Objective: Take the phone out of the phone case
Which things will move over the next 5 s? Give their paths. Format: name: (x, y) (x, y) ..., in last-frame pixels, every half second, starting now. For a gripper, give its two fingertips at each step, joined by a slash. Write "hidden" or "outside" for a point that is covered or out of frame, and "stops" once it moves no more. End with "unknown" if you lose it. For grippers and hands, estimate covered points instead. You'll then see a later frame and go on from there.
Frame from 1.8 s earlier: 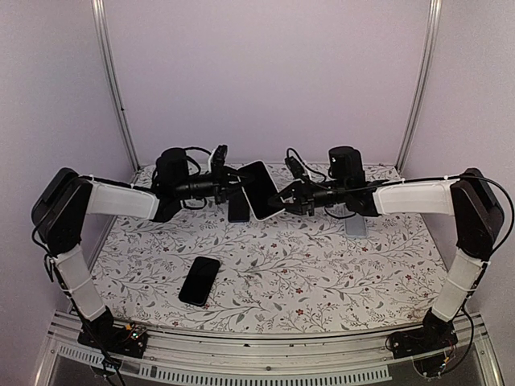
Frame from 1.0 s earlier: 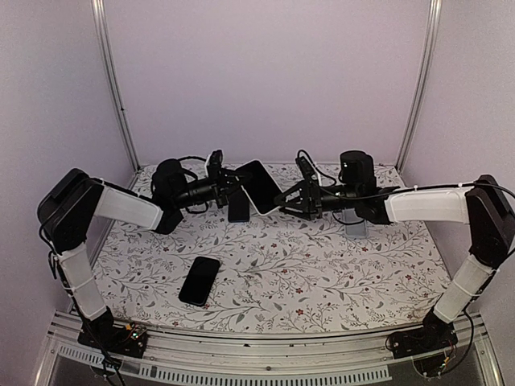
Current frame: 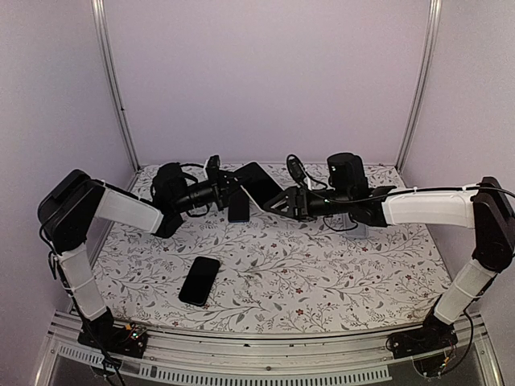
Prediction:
black smartphone: (259, 187) (259, 186) (258, 186) (257, 184) (256, 181) (255, 178) (254, 176) (254, 177) (254, 169) (255, 169) (257, 174)
pale pink phone case: (259, 187) (259, 187) (258, 186) (257, 185) (256, 182) (255, 179) (254, 177) (254, 178) (254, 170) (255, 170) (257, 174)
robot's left gripper: (250, 179)/(250, 177) (250, 179)/(250, 177) (248, 178)/(248, 176) (247, 176)/(246, 174) (246, 175)/(245, 173) (244, 173)/(243, 170) (243, 171)/(242, 168) (243, 173)/(243, 171) (242, 160)/(241, 158) (244, 163)/(243, 161) (247, 168)/(246, 166)
robot's right gripper: (265, 208)/(275, 212) (265, 207)/(277, 211) (267, 206)/(281, 208) (268, 204)/(283, 206) (267, 203)/(282, 205) (268, 200)/(284, 202) (268, 198)/(285, 201) (269, 198)/(287, 202) (287, 219)/(309, 222) (284, 208)/(304, 212) (286, 183)/(300, 187)

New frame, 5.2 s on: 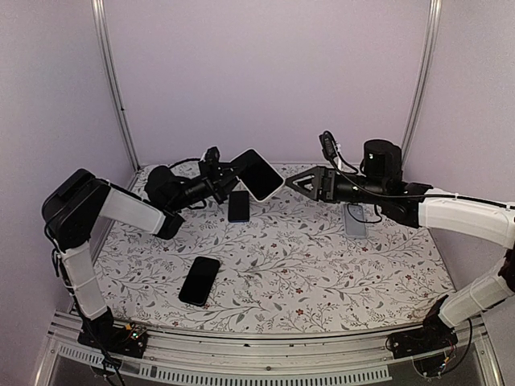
black smartphone: (257, 175) (258, 174) (258, 172) (259, 168) (260, 169) (262, 170) (265, 168) (268, 165) (270, 162) (272, 163) (280, 171)
pale pink phone case: (257, 175) (258, 174) (258, 172) (259, 169) (260, 170) (262, 170) (265, 168) (269, 166) (271, 166) (273, 165) (280, 173)
robot's left gripper: (247, 168)/(246, 166) (249, 165)/(248, 163) (249, 165)/(248, 163) (250, 160)/(249, 158) (250, 160)/(249, 158) (252, 162)/(251, 160) (259, 158)/(257, 155) (261, 157)/(260, 154) (261, 153)/(259, 150) (263, 153)/(262, 150) (273, 162)/(273, 160)
robot's right gripper: (287, 182)/(299, 186) (287, 185)/(297, 191) (290, 181)/(299, 186) (286, 184)/(290, 188) (285, 184)/(288, 189) (285, 181)/(286, 184) (289, 179)/(289, 180) (294, 180)/(293, 180) (296, 190)/(298, 192) (297, 185)/(299, 189) (288, 187)/(291, 193)

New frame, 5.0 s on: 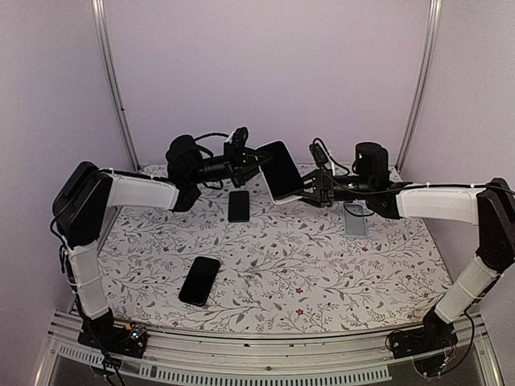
black smartphone: (280, 170) (284, 174) (285, 173) (286, 168) (286, 163) (286, 162) (282, 161) (280, 158) (283, 160) (284, 168) (274, 174)
pale pink phone case: (280, 173) (284, 176) (285, 174) (287, 169) (287, 166) (287, 164) (282, 164) (281, 162) (287, 162) (304, 162) (333, 174)
robot's left gripper: (273, 161)/(272, 159) (278, 167)/(277, 161) (270, 177)/(270, 163) (265, 176)/(265, 162) (271, 185)/(272, 171) (273, 185)/(274, 171) (277, 187)/(278, 172) (278, 179)/(278, 177) (280, 183)/(280, 181) (281, 191)/(281, 189) (272, 196)/(272, 195)
robot's right gripper: (289, 187)/(291, 194) (287, 188)/(287, 189) (288, 183)/(289, 184) (289, 178)/(289, 180) (288, 174)/(289, 176) (287, 173)/(287, 174) (280, 175)/(281, 176) (281, 171)/(282, 172) (287, 173)/(288, 174) (307, 172)/(309, 173) (334, 180)/(336, 180)

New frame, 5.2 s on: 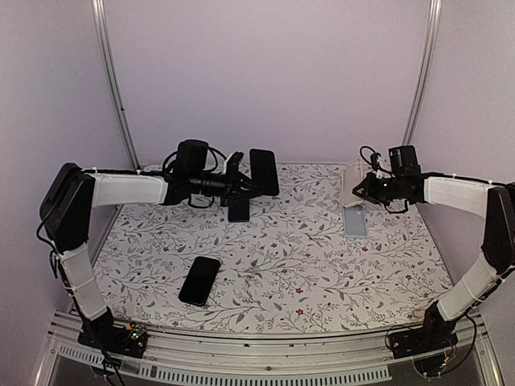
black smartphone: (264, 172) (256, 173) (249, 174) (231, 179) (211, 185) (210, 195) (215, 201) (216, 204) stops
pale pink phone case: (352, 183) (365, 201) (378, 218) (380, 221) stops
robot's left gripper: (262, 192)/(263, 191) (257, 195)/(258, 194) (246, 193)/(247, 192) (230, 196)/(230, 195) (207, 201)/(208, 200) (208, 209)/(208, 208) (212, 214)/(213, 212) (209, 218)/(214, 211) (199, 219)/(209, 211) (193, 226)/(208, 220) (189, 248)/(212, 246)
robot's right gripper: (354, 191)/(356, 192) (389, 206)/(391, 207) (380, 220)/(383, 222) (380, 218)/(393, 224) (373, 214)/(389, 219) (356, 192)/(373, 198) (353, 188)/(370, 193) (349, 189)/(366, 194) (348, 190)/(365, 195) (343, 192)/(361, 197) (329, 188)/(351, 192)

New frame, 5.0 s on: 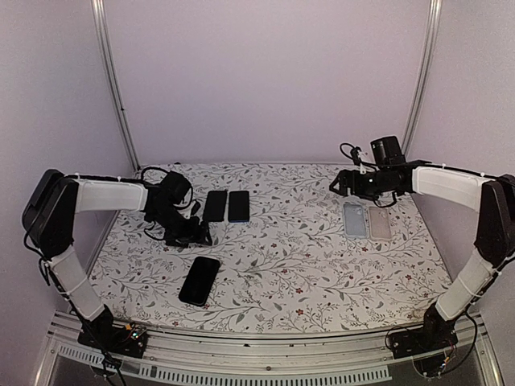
phone in black case: (200, 281) (200, 281) (200, 281) (205, 276) (233, 248) (257, 227) (272, 214) (277, 209) (277, 205) (276, 190) (275, 177)
robot's left gripper: (189, 246)/(212, 244) (191, 263)/(217, 269) (192, 269)/(218, 279) (197, 267)/(218, 276) (225, 235)/(248, 240) (248, 213)/(270, 212) (262, 202)/(283, 197) (266, 200)/(286, 194) (262, 194)/(286, 187) (244, 171)/(261, 163) (253, 164)/(258, 155)
robot's right gripper: (330, 188)/(352, 192) (318, 187)/(341, 190) (314, 188)/(337, 191) (306, 195)/(330, 198) (301, 203)/(324, 206) (285, 215)/(306, 219) (274, 220)/(291, 224) (276, 215)/(280, 216) (278, 212)/(280, 213) (279, 198)/(281, 198) (276, 186)/(277, 187)

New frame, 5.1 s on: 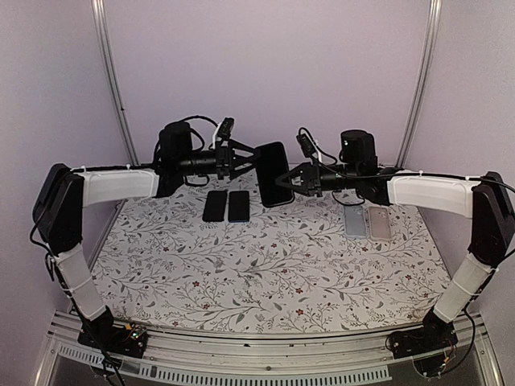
phone in black case: (274, 175) (276, 174) (277, 172) (278, 167) (278, 166) (278, 165) (280, 165) (282, 164) (285, 159) stops
robot's left gripper: (257, 164)/(260, 155) (269, 167)/(269, 164) (271, 166)/(271, 165) (271, 161)/(271, 159) (271, 160)/(270, 158) (271, 160)/(271, 158) (274, 160)/(273, 158) (275, 158)/(274, 157) (279, 154)/(278, 153) stops
robot's right gripper: (277, 182)/(278, 183) (279, 179)/(280, 181) (285, 182)/(287, 189) (295, 190)/(298, 196) (301, 186)/(304, 193) (303, 187)/(307, 194) (304, 187)/(307, 194) (304, 187)/(307, 195) (298, 182)/(300, 190) (291, 183)/(292, 187) (292, 182)/(294, 183)

